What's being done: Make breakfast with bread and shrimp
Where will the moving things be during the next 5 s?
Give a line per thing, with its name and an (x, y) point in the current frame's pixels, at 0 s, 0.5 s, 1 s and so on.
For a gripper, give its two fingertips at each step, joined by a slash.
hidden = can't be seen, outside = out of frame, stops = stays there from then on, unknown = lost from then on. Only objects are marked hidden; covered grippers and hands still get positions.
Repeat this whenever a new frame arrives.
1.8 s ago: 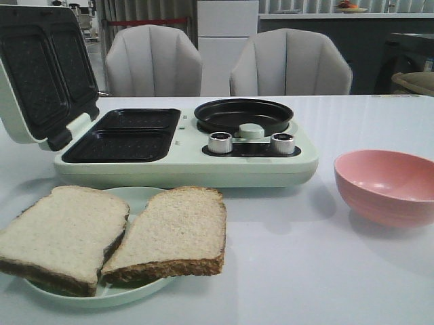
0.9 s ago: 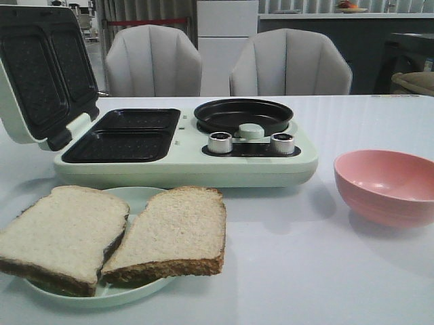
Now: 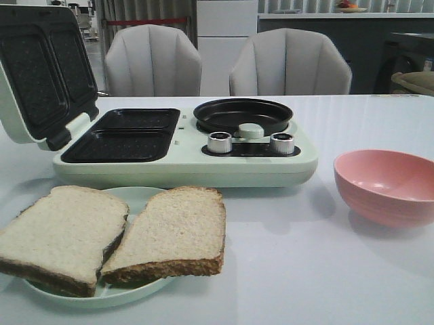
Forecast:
pale bread slice: (60, 238) (60, 238) (60, 238) (60, 238) (60, 238) (60, 238) (60, 238) (62, 238) (61, 204) (64, 158) (91, 102)
robot's left gripper: outside outside outside outside outside outside (21, 233)/outside (33, 232)/(3, 290) (22, 243)/(12, 262) outside (38, 58)/(37, 73)

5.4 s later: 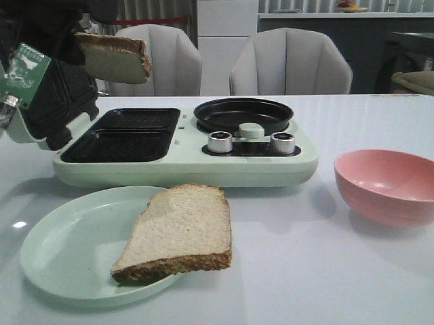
pale bread slice: (112, 58) (120, 77) (129, 96) (133, 106) (135, 109) (141, 114) stops
robot's left gripper: (78, 45)/(78, 57) (107, 61)/(107, 71) (115, 100)/(115, 109) (115, 102)/(115, 120) (118, 109)/(118, 128) (111, 101)/(113, 134) (69, 19)/(88, 51) outside outside outside outside

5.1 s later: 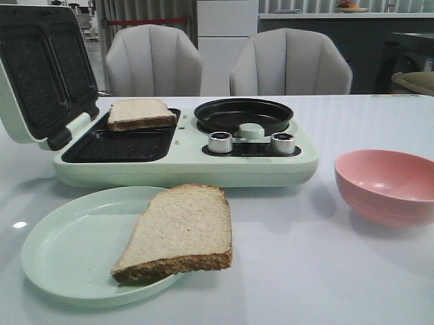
brown-crusted bread slice: (180, 232) (180, 232) (180, 232) (180, 232) (180, 232) (180, 232) (177, 233) (176, 207) (159, 135) (125, 106) (118, 116)
robot's right gripper: outside outside outside (375, 115)/outside (244, 200)/(304, 219) (216, 201)/(261, 232) (196, 205)/(229, 233) (193, 203)/(209, 217) (165, 97)/(179, 110) (137, 73)/(150, 85) (124, 91)/(137, 101)

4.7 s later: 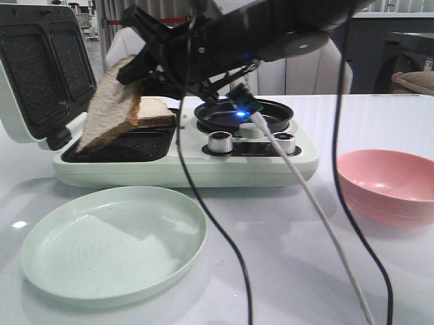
brown-crusted bread slice: (112, 106) (121, 122) (125, 130) stops
robot's right gripper: (119, 75)/(132, 87) (123, 95)/(145, 111) (132, 83)/(164, 98) (132, 31)/(169, 40) outside outside outside outside outside stops

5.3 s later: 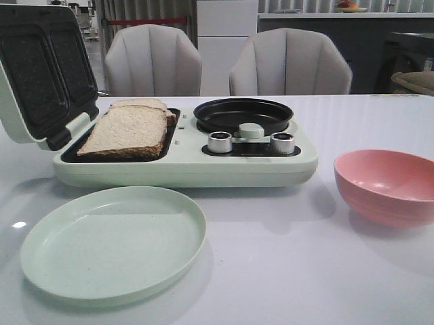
mint sandwich maker lid: (42, 75) (42, 75) (43, 76) (83, 97) (123, 118) (122, 115) stops
robot's left gripper: outside outside outside outside/(3, 19) (92, 61)/(96, 55) (127, 114)/(132, 110) (78, 48)/(84, 47) outside outside outside outside

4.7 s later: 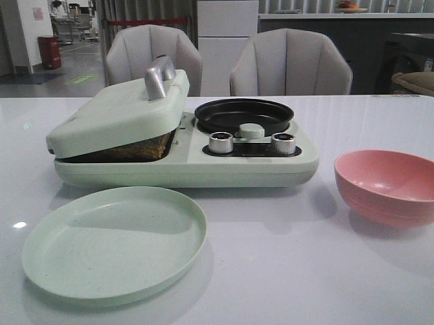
pink bowl: (389, 188) (389, 188) (389, 188) (389, 188) (389, 188) (391, 186) (385, 145) (341, 54) (290, 34) (252, 66) (249, 72)
orange shrimp: hidden hidden hidden hidden hidden hidden hidden (316, 52) (280, 57) (252, 94) (256, 104)
robot's right gripper: outside outside outside outside (431, 149)/outside (433, 189)/outside (430, 171)/outside (370, 44)/(383, 47) (323, 1)/(336, 3) (278, 44)/(288, 39) (257, 43)/(264, 32)

